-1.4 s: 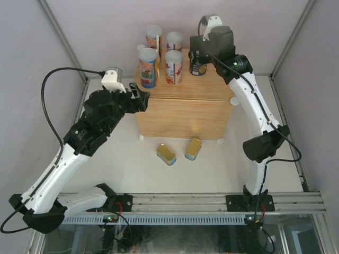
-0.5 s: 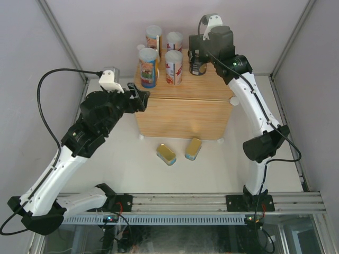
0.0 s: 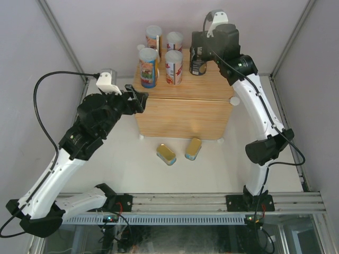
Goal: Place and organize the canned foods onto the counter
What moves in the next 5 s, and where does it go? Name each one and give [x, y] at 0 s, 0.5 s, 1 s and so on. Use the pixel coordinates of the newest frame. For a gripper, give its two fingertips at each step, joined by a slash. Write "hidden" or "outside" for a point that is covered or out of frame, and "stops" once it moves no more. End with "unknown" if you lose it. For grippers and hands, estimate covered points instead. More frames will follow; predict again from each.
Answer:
robot's right gripper: [192, 49]/[212, 46] [193, 53]/[212, 50] [193, 57]/[210, 54] [194, 63]/[206, 60] [196, 62]/[208, 60] [197, 61]/[209, 59] [195, 60]/[206, 59] [194, 60]/[205, 58] [193, 63]/[208, 61] [191, 61]/[210, 58] [189, 56]/[208, 53]

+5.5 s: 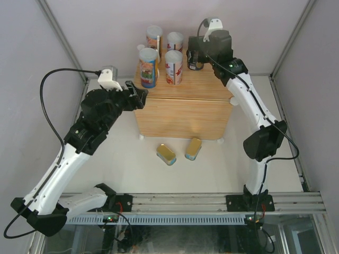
robot's left gripper: [131, 91]/[146, 90] [130, 90]/[145, 90] [127, 91]/[142, 91] [126, 94]/[141, 93] [129, 95]/[143, 94] [129, 95]/[143, 94] [128, 95]/[142, 95] [127, 95]/[142, 95] [126, 95]/[141, 95] [121, 95]/[136, 95] [118, 98]/[133, 98]
robot's right gripper: [189, 52]/[208, 50] [189, 52]/[203, 50] [189, 55]/[204, 53] [187, 59]/[202, 56] [188, 58]/[209, 54] [191, 61]/[212, 58] [193, 63]/[215, 59] [195, 74]/[218, 70] [189, 90]/[212, 82] [174, 136]/[192, 121] [168, 157]/[183, 142]

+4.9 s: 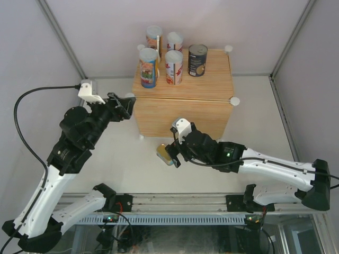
blue rectangular tin with gold lid: [166, 155] [166, 155] [166, 155] [166, 155] [166, 155] [166, 155] [166, 155] [166, 157] [165, 157] [162, 151] [162, 141]
robot's left gripper: [119, 98]/[134, 98] [116, 103]/[131, 103] [117, 105]/[132, 104] [118, 105]/[133, 104] [118, 105]/[133, 104] [117, 105]/[133, 104] [116, 107]/[131, 107] [113, 109]/[128, 108] [114, 109]/[128, 108] [117, 109]/[132, 108] [123, 107]/[139, 108]
robot's right gripper: [169, 155]/[184, 140] [162, 162]/[176, 148] [162, 160]/[175, 148] [162, 162]/[175, 151] [161, 161]/[174, 151] [163, 161]/[174, 152] [166, 160]/[173, 155] [165, 162]/[172, 156] [164, 163]/[171, 158] [162, 157]/[169, 152] [162, 148]/[168, 143]

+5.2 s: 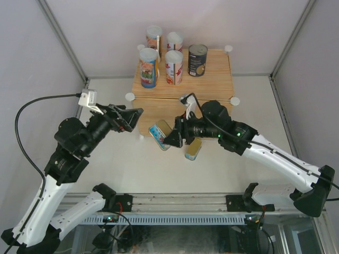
blue rectangular tin with gold lid: [162, 135] [163, 122] [161, 117] [160, 115] [157, 113] [155, 112] [156, 111] [158, 109] stops
robot's left gripper: [127, 106]/[142, 108] [135, 102]/[148, 108] [140, 101]/[149, 110] [144, 102]/[151, 111] [149, 99]/[153, 108] [152, 98]/[155, 107] [155, 98]/[157, 103] [156, 98]/[157, 102] [157, 96]/[158, 99] [153, 98]/[155, 99] [153, 99]/[156, 98]
robot's right gripper: [163, 140]/[169, 136] [165, 127]/[170, 123] [165, 122]/[168, 119] [164, 120]/[166, 117] [162, 118]/[162, 116] [160, 116]/[160, 114] [160, 115]/[160, 113] [161, 114]/[161, 113] [163, 112]/[163, 110] [165, 111]/[166, 110] [168, 110]/[170, 109]

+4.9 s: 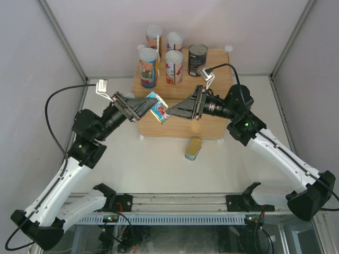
robot's right gripper: [167, 110]/[169, 109] [172, 112]/[176, 109] [179, 112]/[187, 107] [176, 114]/[190, 102] [166, 128]/[183, 108] [161, 130]/[175, 110] [156, 128]/[169, 108] [156, 119]/[168, 101] [154, 116]/[165, 99] [154, 115]/[163, 100] [156, 111]/[163, 99]

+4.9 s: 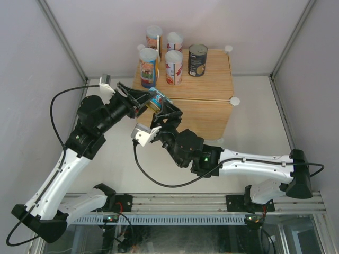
blue rectangular tin with gold lid: [159, 101] [159, 101] [161, 100] [163, 99] [165, 99] [167, 98] [173, 95] [181, 91] [188, 88] [195, 84] [200, 79]
robot's left gripper: [153, 100]/[155, 93] [153, 99]/[155, 92] [155, 99]/[157, 91] [157, 98]/[160, 90] [160, 98]/[162, 90] [161, 97]/[163, 90] [161, 95]/[163, 86] [159, 93]/[161, 85] [158, 92]/[160, 85] [156, 95]/[158, 88] [155, 95]/[157, 89]
robot's right gripper: [156, 111]/[163, 99] [156, 110]/[162, 98] [158, 109]/[165, 97] [161, 108]/[168, 95] [164, 107]/[171, 95] [165, 107]/[173, 94] [173, 104]/[182, 93] [180, 104]/[189, 93] [185, 99]/[196, 89] [191, 95]/[202, 87] [199, 83]/[212, 77]

